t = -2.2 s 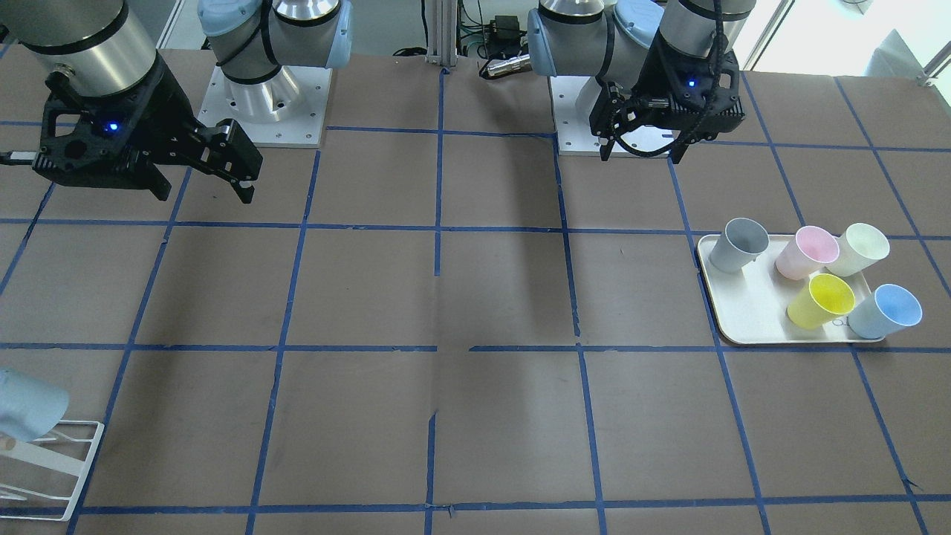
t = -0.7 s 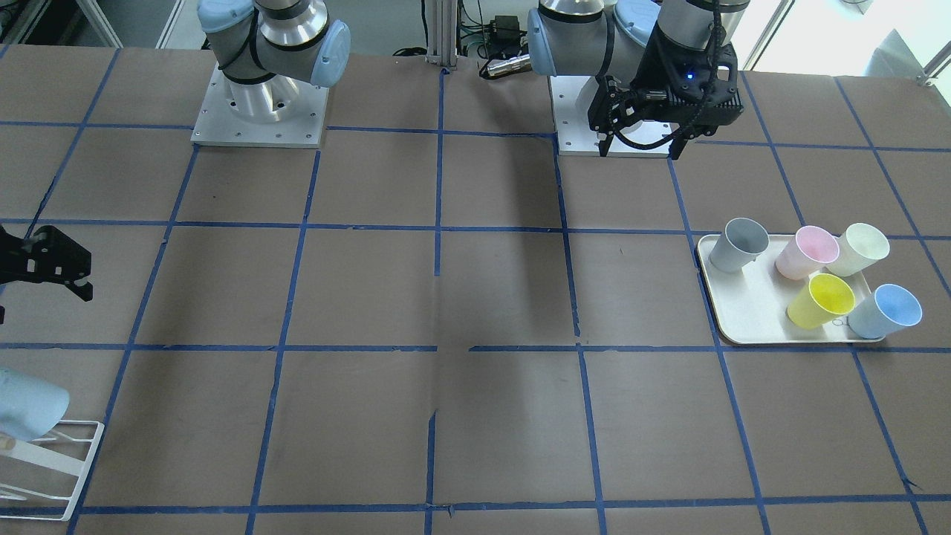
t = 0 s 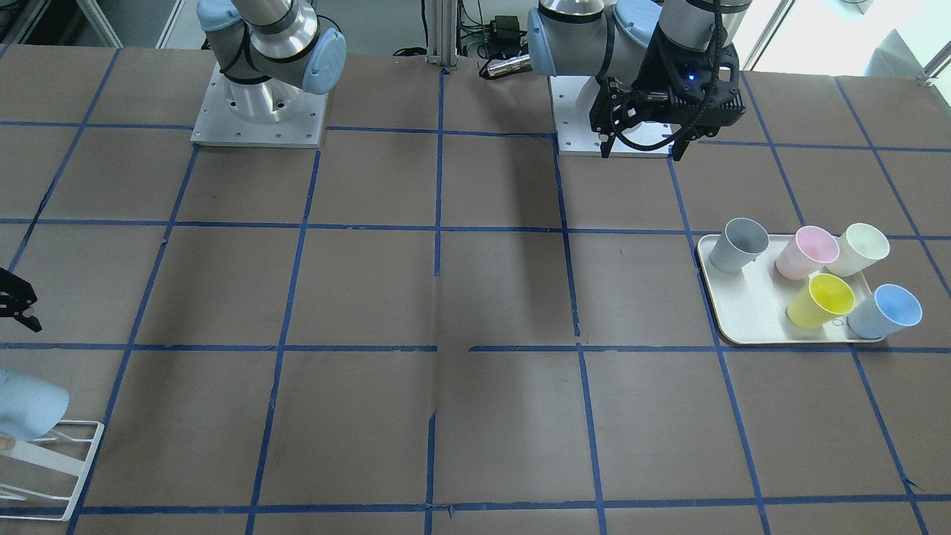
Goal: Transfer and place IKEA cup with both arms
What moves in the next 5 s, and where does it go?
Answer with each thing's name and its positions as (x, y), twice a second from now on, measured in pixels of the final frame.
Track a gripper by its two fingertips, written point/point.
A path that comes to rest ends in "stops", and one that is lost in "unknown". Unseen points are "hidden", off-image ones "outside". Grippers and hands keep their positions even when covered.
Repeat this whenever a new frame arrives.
light blue cup: (25, 404) (25, 404) (25, 405) (25, 405) (24, 405) (15, 396) (13, 350) (38, 292) (110, 244) (182, 196) (254, 163)
robot's left gripper: (671, 157)/(606, 154) (671, 157)/(607, 154) (672, 156)/(607, 153) (672, 156)/(607, 153) (671, 156)/(606, 152) (674, 155)/(609, 152) (673, 157)/(608, 154) (671, 161)/(607, 158) (668, 163)/(605, 160) (639, 167)/(581, 155) (577, 156)/(539, 127)
robot's right gripper: (36, 327)/outside (42, 354)/outside (44, 368)/outside (46, 374)/outside (46, 380)/outside (27, 379)/outside (7, 323)/outside (45, 259)/outside (133, 220)/(98, 252) (199, 180)/(184, 211) (228, 141)/(236, 167)

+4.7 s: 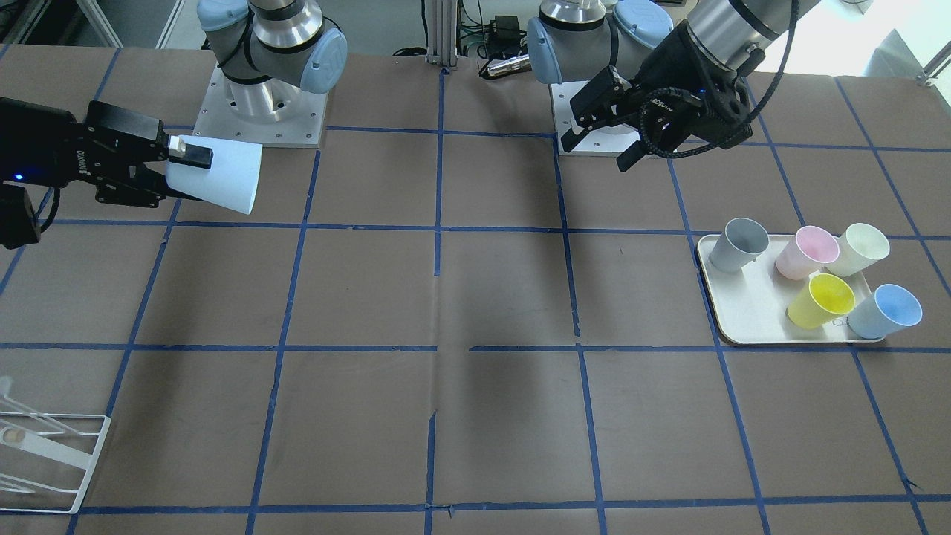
light blue cup: (215, 174) (287, 153) (359, 132) (424, 117) (463, 109) (474, 103) (485, 97) (490, 99) (492, 105) (501, 116) (580, 183)
robot's left gripper: (613, 166)/(564, 146) (547, 146)/(520, 108) (511, 125)/(503, 77) (503, 108)/(501, 44) (516, 101)/(514, 25) (514, 87)/(510, 3) (492, 77)/(486, 15) (480, 53)/(478, 36) (479, 43)/(479, 40) (503, 76)/(502, 74) (575, 156)/(574, 155)
robot's right gripper: (216, 159)/(212, 188) (249, 131)/(261, 155) (341, 118)/(349, 143) (431, 107)/(434, 135) (449, 103)/(450, 131) (461, 100)/(461, 128) (474, 95)/(472, 123) (474, 94)/(471, 125) (466, 93)/(464, 130) (421, 113)/(427, 149) (382, 102)/(383, 141)

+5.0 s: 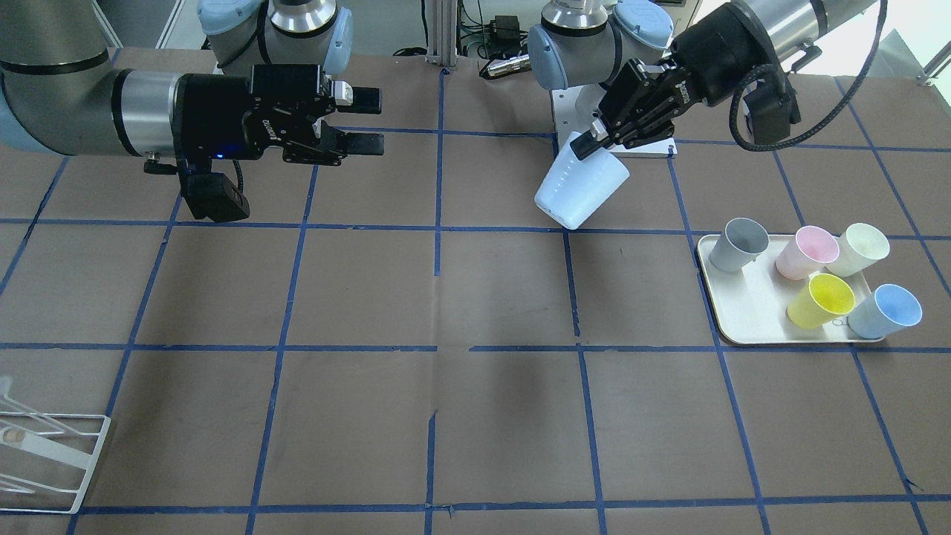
light blue cup: (581, 184) (642, 222) (703, 260) (764, 298) (764, 301) (760, 302) (756, 303) stops
robot's left gripper: (576, 157)/(575, 156) (658, 213)/(656, 213) (727, 251)/(725, 251) (755, 278)/(753, 277) (767, 283)/(765, 282) (756, 283)/(754, 283) (747, 287)/(745, 287) (758, 290)/(733, 284) (810, 282)/(753, 269) (784, 229)/(716, 218) (709, 191)/(639, 184)
robot's right gripper: (382, 102)/(383, 141) (365, 110)/(341, 145) (291, 185)/(235, 197) (264, 233)/(193, 231) (258, 245)/(179, 243) (254, 223)/(174, 221) stops

